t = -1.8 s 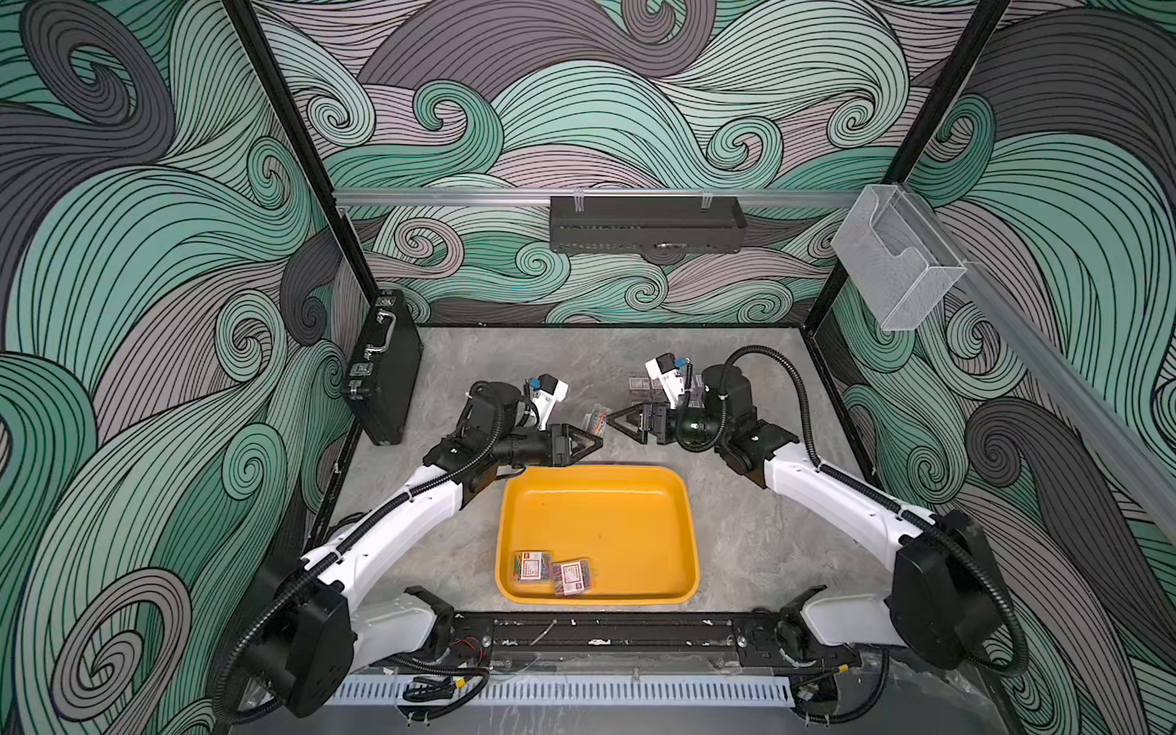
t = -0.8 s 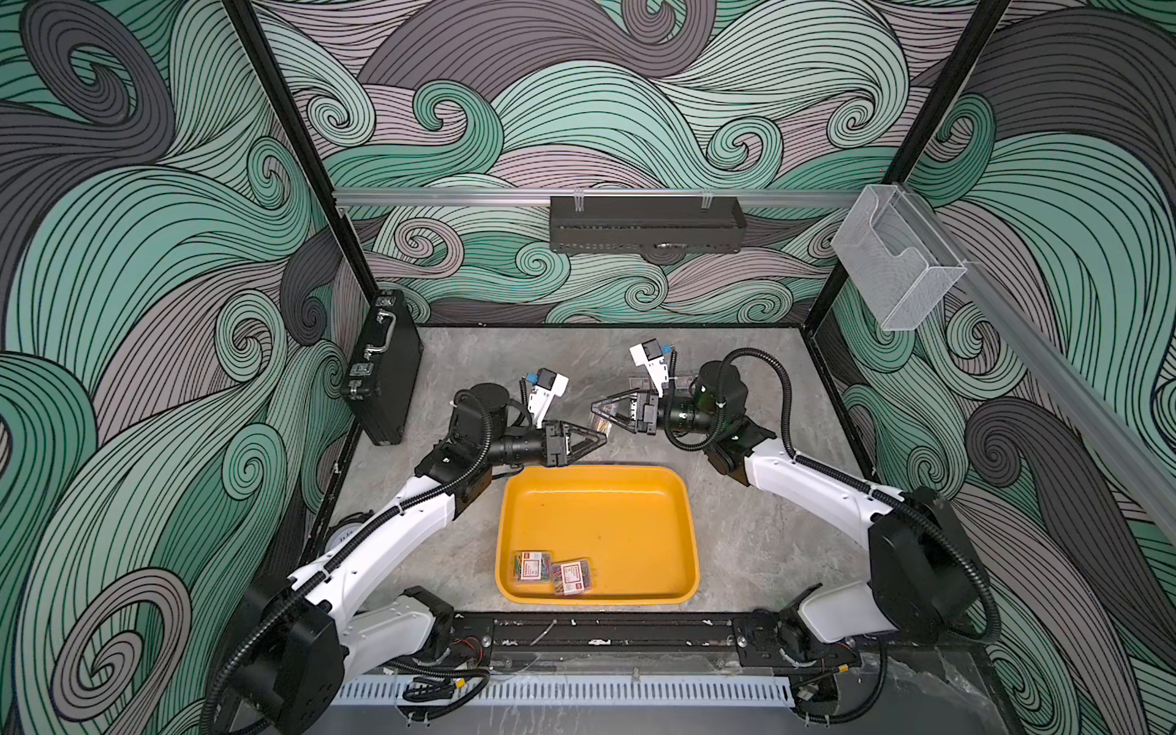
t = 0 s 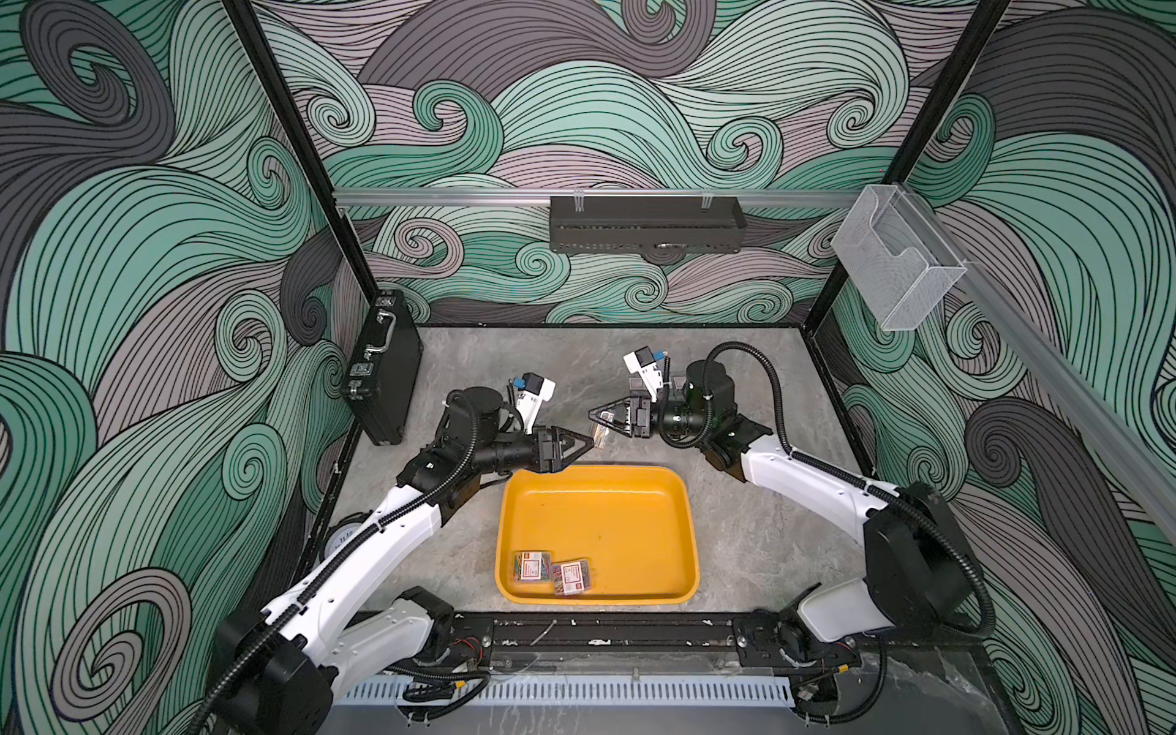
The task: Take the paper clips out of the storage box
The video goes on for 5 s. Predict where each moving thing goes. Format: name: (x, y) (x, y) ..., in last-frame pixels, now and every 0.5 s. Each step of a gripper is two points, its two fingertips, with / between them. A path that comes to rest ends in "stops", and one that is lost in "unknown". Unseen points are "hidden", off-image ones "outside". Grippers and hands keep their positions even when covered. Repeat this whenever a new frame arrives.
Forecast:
small clear paper clip box: (601, 434) (613, 481) (619, 519) (619, 526) (622, 524) (623, 524) (623, 524) hidden hidden hidden hidden
robot's left gripper: (575, 442)/(592, 444) (537, 431)/(561, 427) (529, 434)/(555, 429) (527, 433)/(552, 429) (527, 433)/(553, 429) stops
robot's right gripper: (589, 415)/(596, 414) (597, 459)/(612, 453) (597, 506)/(617, 494) (597, 512)/(618, 500) (599, 512)/(622, 498) (598, 514)/(627, 496) (605, 523)/(634, 506) (604, 521)/(629, 508) (606, 524)/(628, 512) (609, 511)/(629, 499) (623, 476)/(644, 467)

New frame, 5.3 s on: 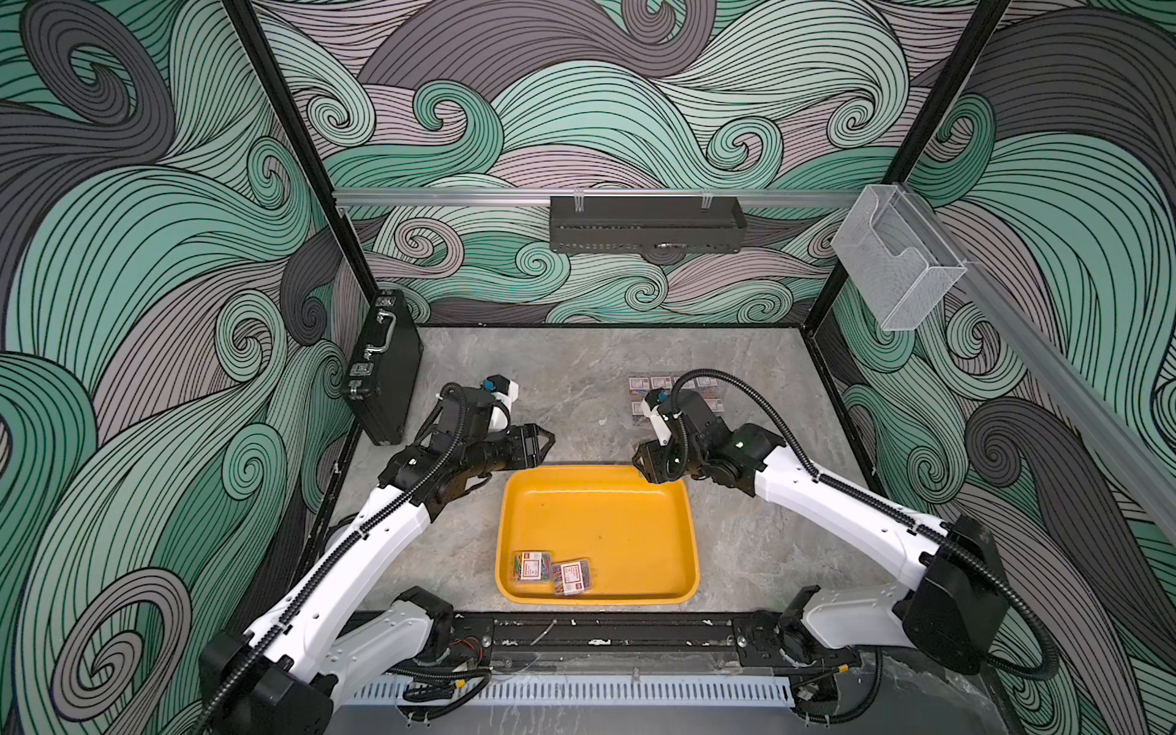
robot's left gripper: (528, 442)/(553, 439) (525, 443)/(551, 441) (523, 445)/(549, 442) (520, 447)/(546, 444) (518, 447)/(544, 444) (518, 449)/(544, 446) (517, 449)/(544, 447) (514, 460)/(541, 457) (512, 525)/(546, 522) (504, 557)/(543, 551) (498, 554)/(538, 547)
robot's right gripper: (636, 461)/(657, 454) (685, 404)/(706, 402) (726, 383)/(746, 383) (723, 373)/(742, 372) (723, 382)/(743, 381) (719, 378)/(741, 378) (715, 378)/(739, 379) (719, 374)/(745, 376) (715, 382)/(743, 383) (682, 414)/(709, 410) (613, 457)/(632, 438)

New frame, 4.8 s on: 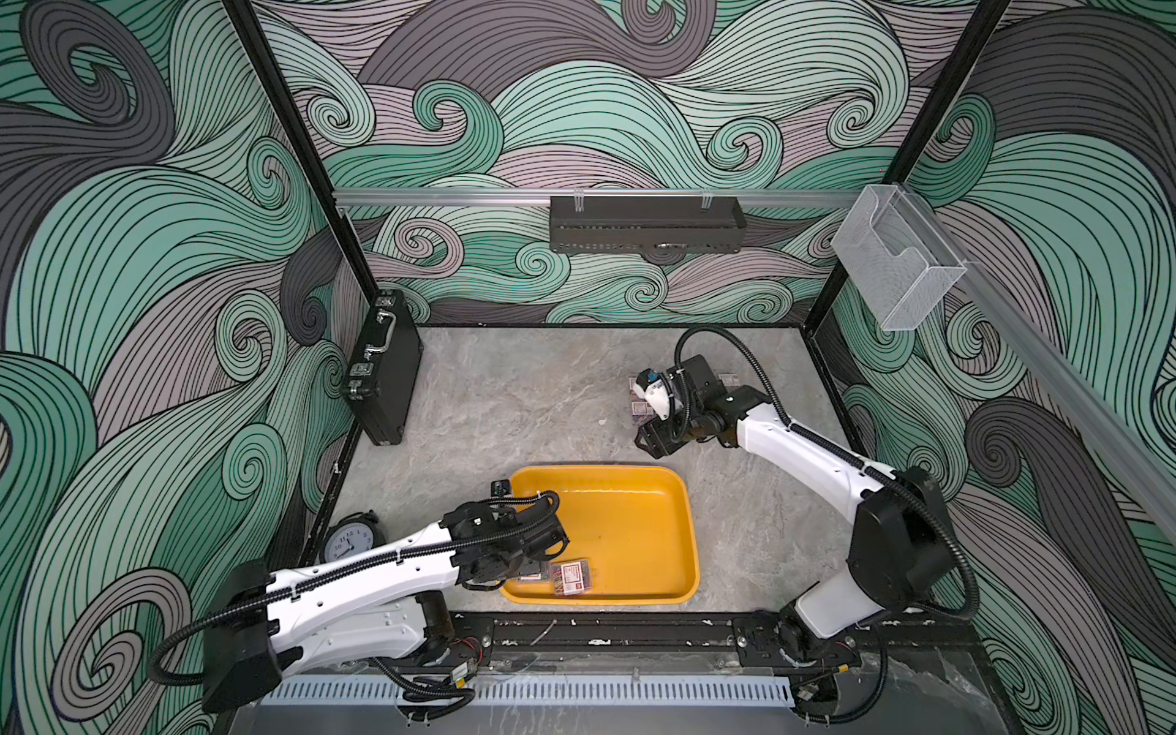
small clear paper clip box: (571, 577) (567, 571) (563, 565) (514, 513) (511, 452) (511, 439) (511, 439) (516, 440) (530, 454) (539, 476) (540, 478)
small clear paper clip box: (531, 566) (529, 560) (526, 554) (495, 498) (490, 470) stops
yellow storage tray: (597, 533) (593, 528) (589, 523) (555, 503) (537, 482) stops
robot's left gripper: (495, 560)/(535, 553) (494, 547)/(532, 539) (481, 527)/(519, 518) (473, 474)/(510, 466) (468, 466)/(505, 458) (490, 445)/(525, 441) (495, 434)/(526, 433) (501, 435)/(525, 436) (524, 447)/(544, 448) (528, 469)/(554, 467) (511, 449)/(539, 444)
robot's right gripper: (637, 443)/(660, 428) (594, 471)/(606, 454) (592, 466)/(600, 458) (586, 448)/(589, 447) (580, 451)/(585, 449) (582, 452)/(607, 445) (607, 454)/(635, 448) (614, 454)/(642, 447) (618, 456)/(645, 448) (616, 457)/(643, 448) (585, 462)/(613, 451)

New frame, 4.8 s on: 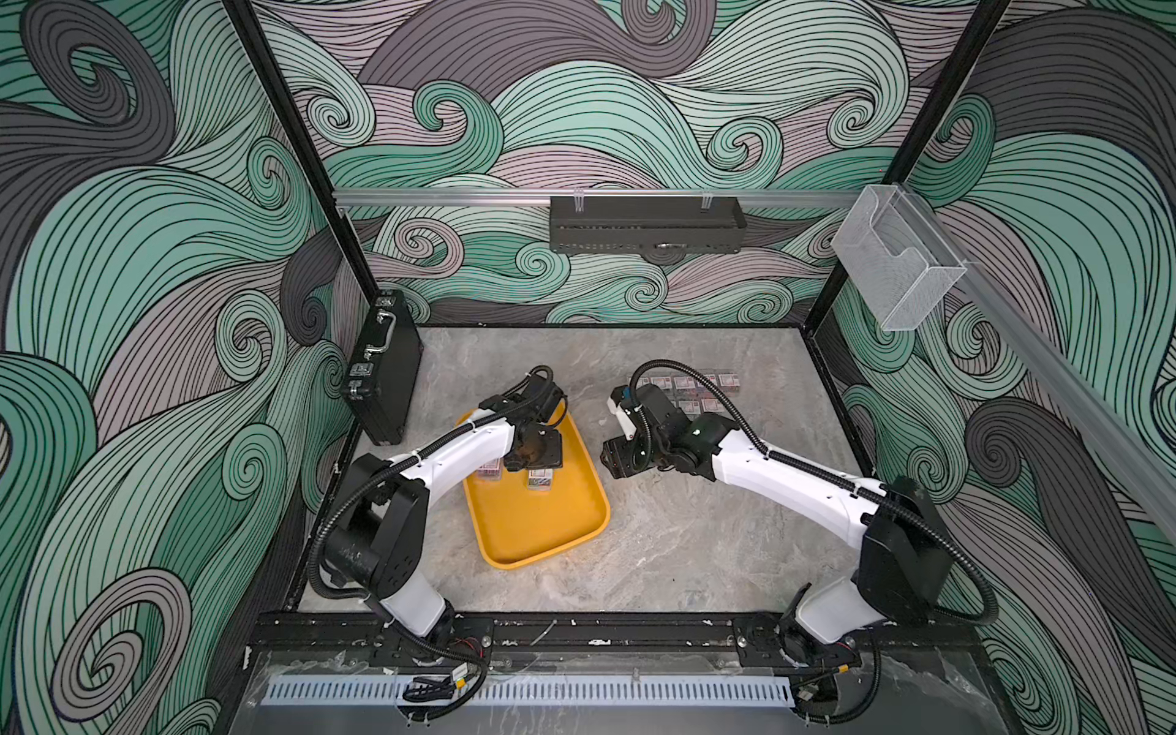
robot's left gripper: (528, 463)/(556, 460) (477, 445)/(506, 436) (461, 454)/(490, 442) stops
robot's right gripper: (602, 460)/(628, 450) (547, 473)/(577, 461) (526, 482)/(562, 467) (536, 484)/(565, 469) (528, 472)/(556, 457) (533, 476)/(553, 464) (532, 462)/(551, 450) (592, 410)/(613, 400) (691, 406)/(713, 402) (728, 412)/(748, 410) (731, 406)/(751, 405)

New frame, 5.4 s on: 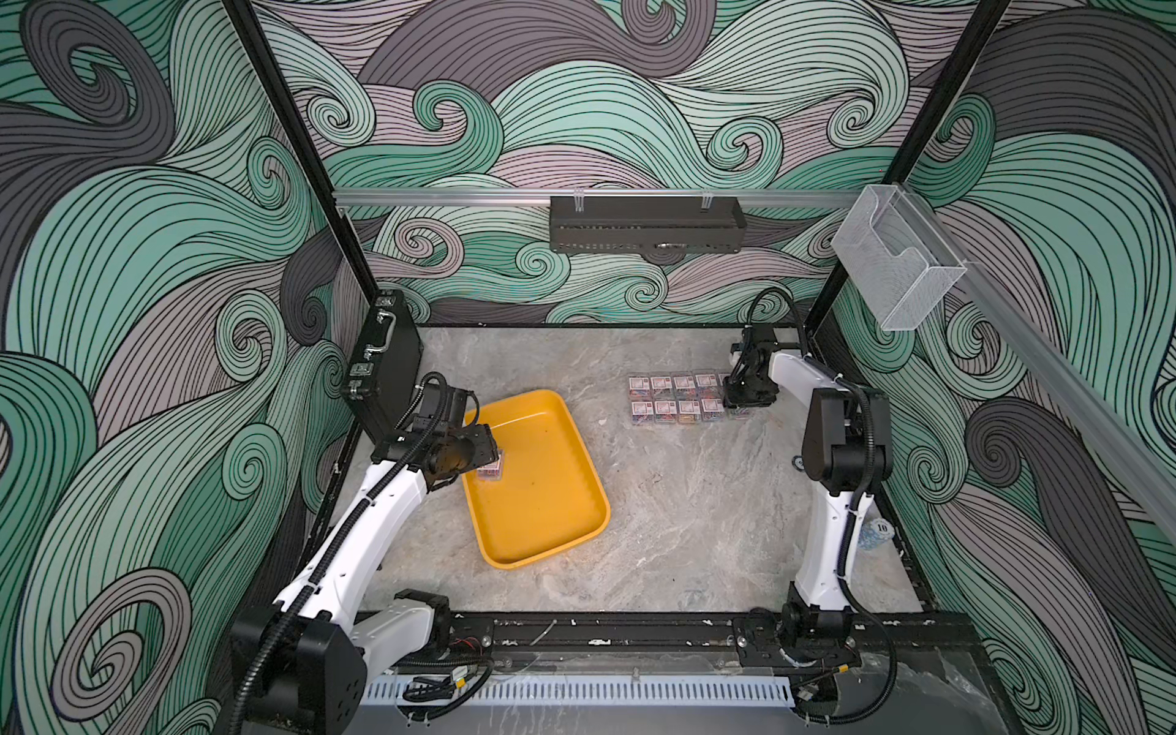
small clear paper clip box: (489, 465) (489, 465) (489, 465) (489, 465) (489, 465) (489, 465) (491, 466) (494, 469) (514, 476) stops
robot's left gripper: (465, 457)/(494, 446) (465, 457)/(494, 446) (466, 455)/(495, 444) (470, 457)/(500, 446) (477, 464)/(511, 453) (480, 452)/(514, 444) (477, 455)/(511, 449) (491, 456)/(520, 451) (544, 464)/(570, 464) (509, 443)/(539, 438) (453, 456)/(482, 441)
robot's right gripper: (727, 404)/(747, 403) (725, 403)/(748, 402) (724, 398)/(746, 400) (729, 395)/(752, 397) (734, 379)/(761, 381) (717, 402)/(747, 402) (719, 410)/(750, 410) (721, 409)/(753, 409) (718, 412)/(750, 411) (653, 430)/(681, 420) (560, 456)/(584, 437)

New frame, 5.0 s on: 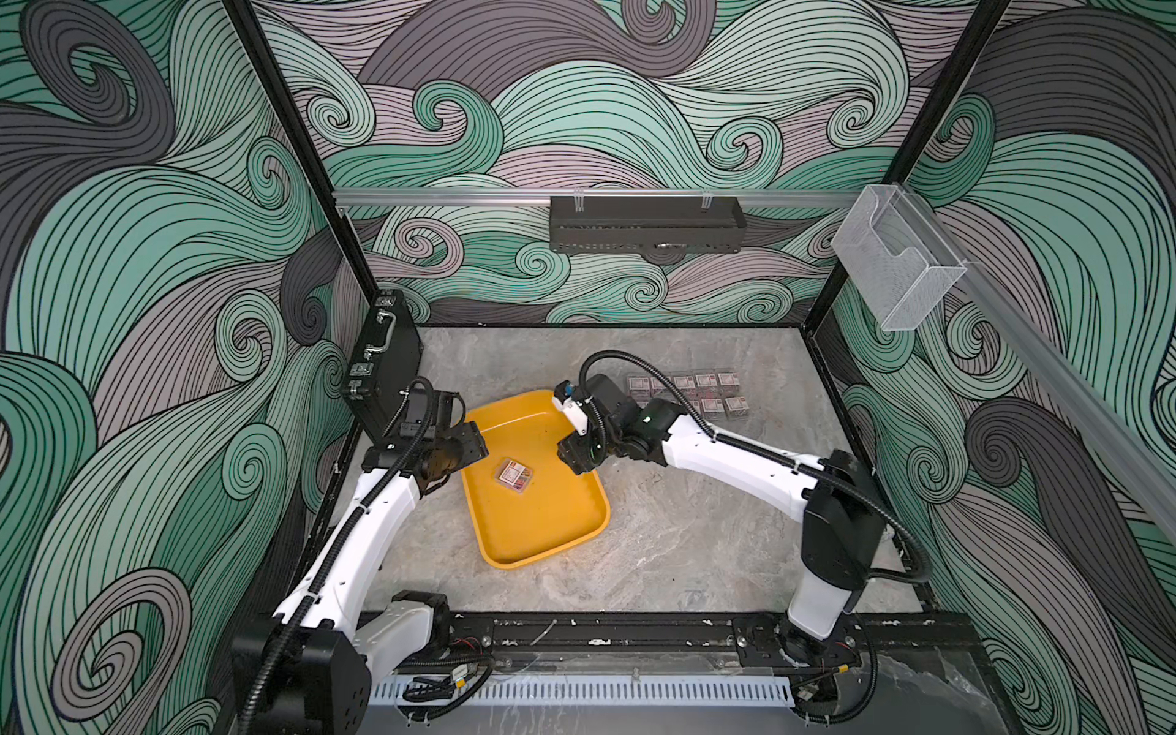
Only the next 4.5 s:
robot's left gripper: (453, 456)/(482, 441) (445, 465)/(473, 447) (445, 466)/(473, 448) (447, 467)/(475, 449) (447, 468)/(476, 451) (452, 466)/(481, 449) (473, 459)/(501, 446) (498, 460)/(526, 452) stops
robot's right gripper: (560, 456)/(584, 437) (504, 486)/(528, 462) (503, 488)/(524, 466) (502, 485)/(521, 465) (509, 481)/(525, 465) (517, 457)/(534, 442) (569, 422)/(587, 409) (652, 392)/(673, 384) (714, 373)/(735, 370) (739, 378)/(760, 377)

